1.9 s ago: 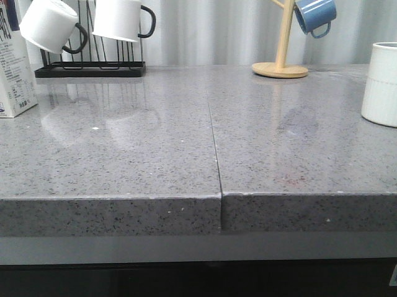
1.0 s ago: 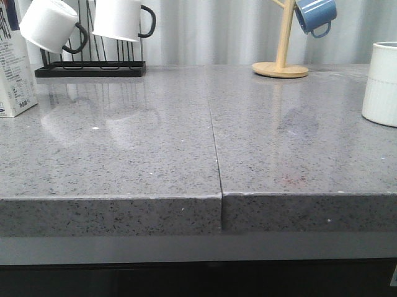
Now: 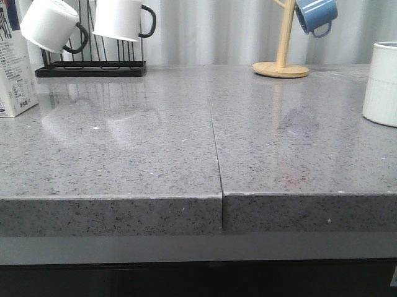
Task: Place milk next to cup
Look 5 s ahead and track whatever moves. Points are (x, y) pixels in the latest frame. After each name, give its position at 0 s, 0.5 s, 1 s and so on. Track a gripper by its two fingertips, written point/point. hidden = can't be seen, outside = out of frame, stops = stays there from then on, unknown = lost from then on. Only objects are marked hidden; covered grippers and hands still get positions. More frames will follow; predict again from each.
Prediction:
white HOME mug: (395, 85) (395, 85) (395, 84) (396, 78) (379, 72) (291, 61) (229, 65) (215, 80) (214, 80) stops
robot's right gripper: outside outside outside outside outside (346, 50)/(349, 50) (252, 70)/(254, 70) (245, 86)/(252, 85) (237, 82)/(261, 82) (251, 76)/(278, 76) (361, 2)/(396, 3)

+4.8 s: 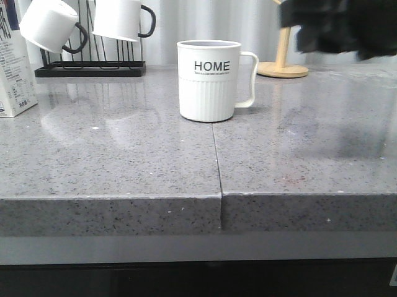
robot's left gripper: outside outside outside outside outside outside outside outside outside outside/(8, 82) outside/(39, 80)
robot's right gripper: (305, 33)/(337, 34) outside outside outside outside outside stops

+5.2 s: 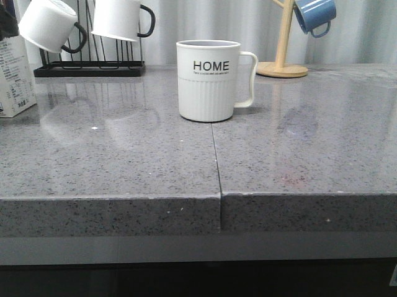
blue and white milk carton: (4, 57) (3, 55) (3, 51) (56, 41) (100, 34) (126, 41) (133, 53) (136, 58) stops
robot's left gripper: (3, 81)/(52, 73) (25, 81)/(48, 76) (31, 72)/(54, 67) (101, 56)/(124, 49) (143, 35)/(166, 25) (166, 55)/(189, 46) (174, 71)/(197, 63) (170, 69)/(205, 59) (155, 62)/(210, 47) (64, 19)/(126, 3) outside

